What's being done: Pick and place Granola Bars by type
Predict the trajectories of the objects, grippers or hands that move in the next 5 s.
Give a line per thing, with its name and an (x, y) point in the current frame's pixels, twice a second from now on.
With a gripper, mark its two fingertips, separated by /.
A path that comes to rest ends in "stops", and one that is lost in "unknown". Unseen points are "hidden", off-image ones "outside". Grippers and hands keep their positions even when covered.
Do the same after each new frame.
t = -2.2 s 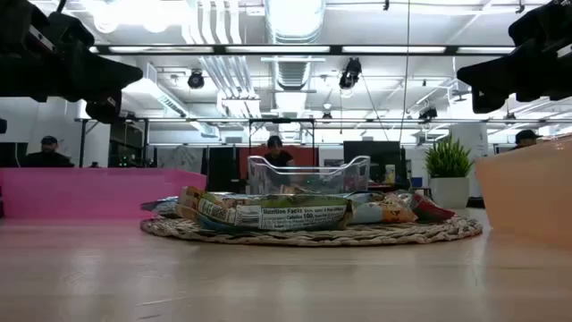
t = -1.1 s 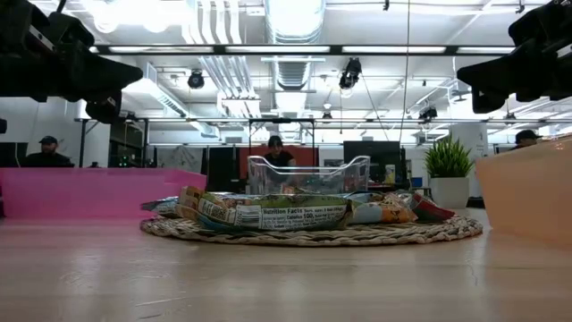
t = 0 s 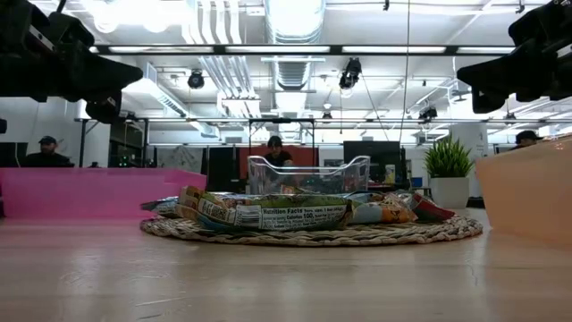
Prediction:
robot's left gripper: (139, 81)/(139, 81) (139, 81)/(139, 81) (140, 70)/(140, 70) outside outside outside outside outside outside outside outside
robot's right gripper: (459, 75)/(459, 75) (459, 75)/(459, 75) (458, 53)/(458, 53) outside (460, 8)/(460, 8) outside outside outside outside outside outside

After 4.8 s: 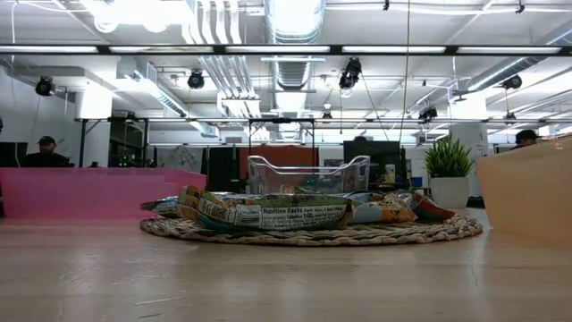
robot's right gripper: outside outside (376, 47)/(376, 47) (378, 96)/(378, 96) (384, 122)/(384, 122) (404, 147)/(404, 147) (400, 149)/(400, 149) (402, 147)/(402, 147) (416, 125)/(416, 125) (414, 126)/(414, 126) (407, 127)/(407, 127)

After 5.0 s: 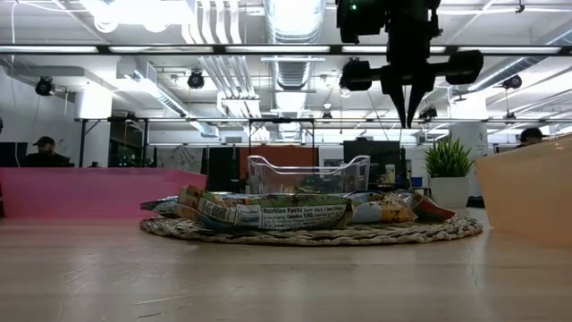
robot's right gripper: (407, 127)/(407, 127) (399, 130)/(378, 129) (417, 146)/(375, 145) (421, 173)/(383, 174) (416, 188)/(380, 186) (421, 201)/(386, 199) (418, 207)/(384, 204) (416, 208)/(387, 205) (410, 207)/(392, 205) (405, 206)/(396, 205) (394, 197)/(386, 196)

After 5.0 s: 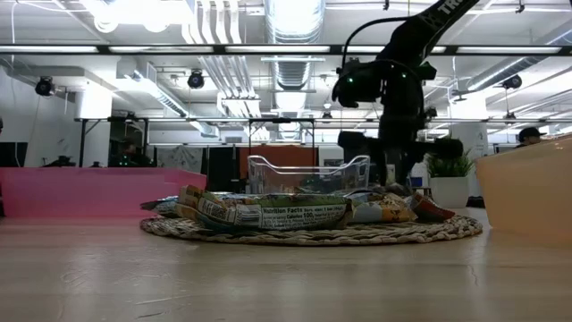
dark silver-wrapped granola bar: (392, 191) (380, 177) (350, 147) (328, 123) (329, 126) (335, 140) (336, 154) (335, 182) (334, 190) stops
light blue granola bar: (345, 196) (339, 186) (331, 185) (331, 194) (334, 199) stops
robot's right gripper: (394, 197)/(386, 196) (385, 185)/(377, 184) (350, 152)/(343, 150) (327, 125)/(323, 123) (333, 128)/(329, 126) (337, 138)/(333, 136) (337, 159)/(333, 157) (339, 161)/(331, 158) (341, 162)/(330, 157) (324, 144)/(324, 144) (327, 96)/(327, 96)

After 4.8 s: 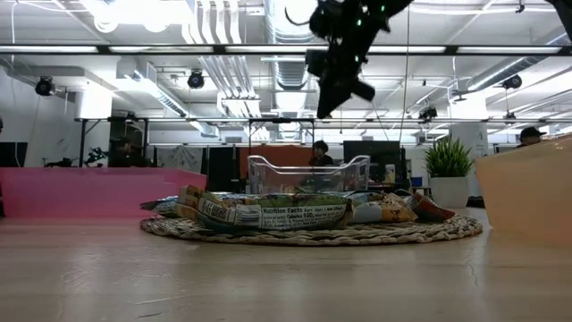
robot's left gripper: outside outside outside outside outside outside outside (208, 30)/(208, 30) (198, 68)/(198, 68) (204, 109)/(204, 109) (207, 120)/(200, 108)
robot's right gripper: (319, 116)/(319, 116) (348, 34)/(348, 34) outside outside outside outside outside outside stops

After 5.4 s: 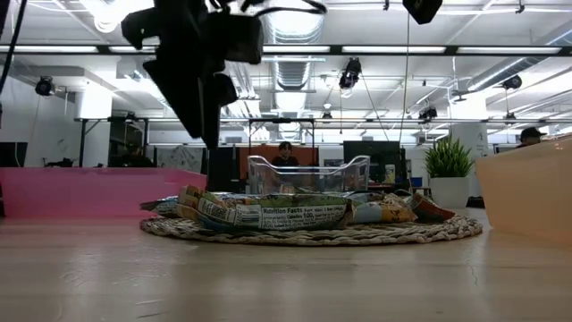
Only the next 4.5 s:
robot's left gripper: (210, 148)/(197, 139) (209, 184)/(203, 182) (210, 186)/(207, 182) (200, 198)/(199, 195) (202, 199)/(199, 195) (208, 197)/(209, 197) (202, 209)/(202, 210) (200, 212)/(200, 213) (195, 217)/(194, 217) (192, 215)/(192, 214)

